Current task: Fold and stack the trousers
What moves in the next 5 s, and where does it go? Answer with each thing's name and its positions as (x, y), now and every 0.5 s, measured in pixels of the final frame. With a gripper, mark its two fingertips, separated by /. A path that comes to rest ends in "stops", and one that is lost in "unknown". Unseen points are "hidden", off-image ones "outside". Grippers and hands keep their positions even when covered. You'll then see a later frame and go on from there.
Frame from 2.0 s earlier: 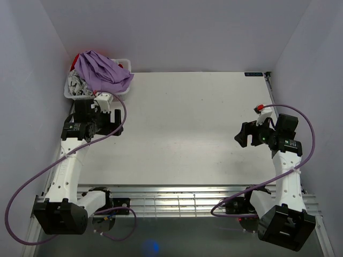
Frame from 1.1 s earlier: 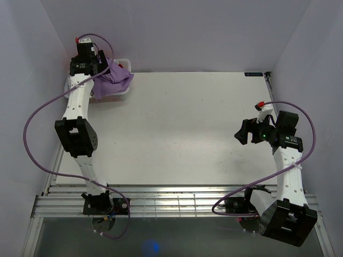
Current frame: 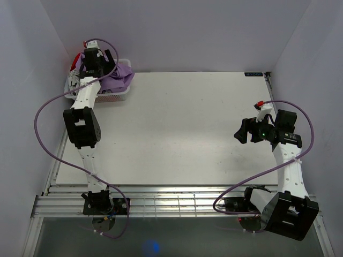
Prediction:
purple trousers: (106, 74) (108, 72) (124, 54) (176, 97) (182, 125) (181, 125) (181, 125) (181, 124) (186, 118) (195, 78) (221, 95)
robot's left gripper: (100, 71)/(114, 66) (111, 68)/(111, 68) (130, 42)/(130, 42) (181, 65)/(181, 65) (151, 94)/(160, 87) (138, 118)/(149, 120) (138, 141)/(148, 144) (148, 142)/(151, 142) (153, 125)/(153, 125) (151, 58)/(151, 58) (193, 93)/(193, 93)
robot's right gripper: (235, 135)/(249, 131) (234, 135)/(248, 132) (236, 124)/(250, 121) (237, 122)/(251, 118) (232, 129)/(245, 124) (216, 141)/(226, 137) (210, 138)/(218, 137) (211, 135)/(211, 135) (219, 119)/(219, 119) (254, 61)/(254, 61) (309, 40)/(309, 40)

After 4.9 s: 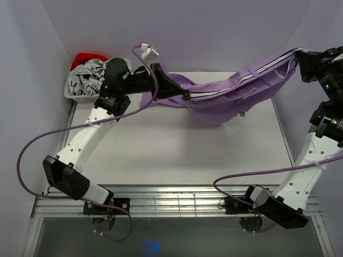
purple trousers: (225, 93) (195, 107) (172, 115) (156, 120) (151, 122) (152, 123) (157, 125) (184, 113) (177, 115) (171, 130) (169, 137)
robot's left gripper: (184, 90)/(184, 90) (178, 95)/(178, 95) (118, 118)/(119, 118) (99, 118)/(114, 111) (113, 107)/(126, 109) (131, 102)/(144, 106) (141, 93)/(147, 95) (165, 71)/(165, 71) (144, 72)/(144, 72) (130, 157)/(130, 157) (123, 163)/(123, 163)
robot's right gripper: (300, 50)/(300, 50) (233, 27)/(233, 27) (135, 81)/(147, 72) (201, 97)/(212, 85) (190, 135)/(196, 126) (195, 136)/(195, 136) (197, 140)/(197, 140) (224, 134)/(224, 134) (224, 133)/(232, 128) (225, 118)/(234, 114) (191, 100)/(201, 92)

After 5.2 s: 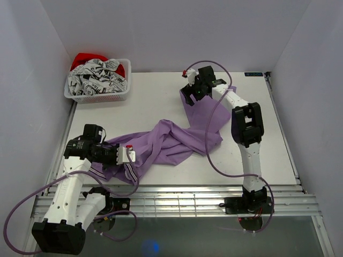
purple trousers: (169, 137) (169, 135) (171, 134) (170, 138) (171, 140) (171, 142) (171, 142) (171, 139) (172, 128) (169, 129) (167, 131)
robot's left gripper: (123, 162)/(123, 162) (123, 152)/(123, 152) (124, 154)/(124, 154) (117, 121)/(126, 136) (86, 130)/(98, 129) (91, 153)/(102, 153) (93, 154)/(102, 155) (91, 126)/(91, 126) (116, 95)/(116, 95) (99, 85)/(111, 91) (105, 142)/(113, 147)
robot's right gripper: (187, 103)/(197, 94) (199, 101)/(199, 101) (257, 103)/(258, 103) (219, 101)/(228, 92) (175, 140)/(172, 123) (177, 160)/(166, 146) (176, 163)/(166, 157) (159, 156)/(159, 156) (118, 156)/(118, 156) (141, 136)/(144, 121) (223, 133)/(228, 126)

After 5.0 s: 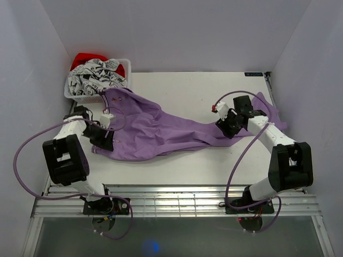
purple trousers: (167, 131) (155, 134) (154, 137) (154, 137) (154, 137) (154, 137) (154, 137) (154, 137) (156, 136) (164, 133) (164, 132)
robot's left gripper: (105, 146)/(113, 149) (84, 158)/(88, 159) (80, 145)/(90, 150) (83, 143)/(93, 148) (84, 144)/(93, 149) (87, 146)/(94, 149) (87, 147)/(95, 150) stops
robot's right gripper: (224, 135)/(230, 128) (235, 151)/(238, 147) (248, 141)/(253, 131) (253, 146)/(256, 135) (260, 139)/(260, 139) (268, 104)/(268, 104) (255, 143)/(258, 129) (254, 152)/(255, 139) (256, 143)/(256, 143) (260, 86)/(260, 86) (245, 104)/(250, 90)

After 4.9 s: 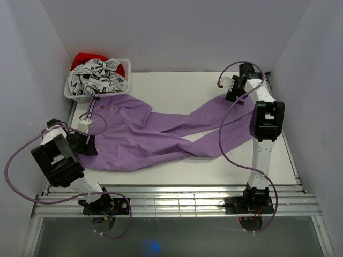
purple trousers: (164, 132) (164, 132) (164, 132) (164, 133) (164, 134) (170, 134) (168, 134) (168, 134) (171, 137) stops
robot's left gripper: (89, 150)/(97, 153) (89, 146)/(98, 149) (90, 148)/(99, 150) (89, 146)/(98, 149) (90, 146)/(97, 148) (86, 140)/(91, 141) (76, 143)/(85, 144) (78, 149)/(83, 149) (67, 153)/(67, 153) (63, 140)/(76, 142) (83, 138)/(93, 142)
robot's right gripper: (240, 103)/(245, 89) (272, 127)/(274, 113) (263, 134)/(261, 120) (259, 130)/(259, 130) (266, 150)/(266, 150) (279, 120)/(279, 120) (271, 137)/(271, 137) (270, 144)/(270, 144) (271, 149)/(271, 149) (265, 148)/(270, 139) (266, 151)/(270, 144)

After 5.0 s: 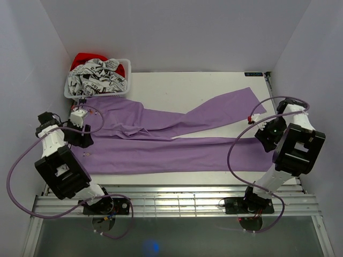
purple trousers: (171, 137) (173, 139) (174, 140) (176, 143) (178, 146) stops
robot's left gripper: (83, 138)/(93, 142) (83, 160)/(90, 162) (77, 118)/(88, 121) (82, 125)/(92, 125) (81, 138)/(92, 138) (75, 110)/(86, 112) (81, 103)/(88, 109) (90, 115)/(92, 118) (91, 118)/(91, 118) (86, 119)/(86, 119) (86, 119)/(86, 119)
robot's right gripper: (266, 151)/(270, 144) (267, 174)/(269, 168) (255, 110)/(259, 104) (243, 114)/(246, 111) (259, 138)/(261, 135) (253, 115)/(260, 108) (250, 115)/(255, 102) (253, 110)/(254, 97) (260, 116)/(261, 103) (263, 107)/(265, 94) (254, 112)/(257, 100)

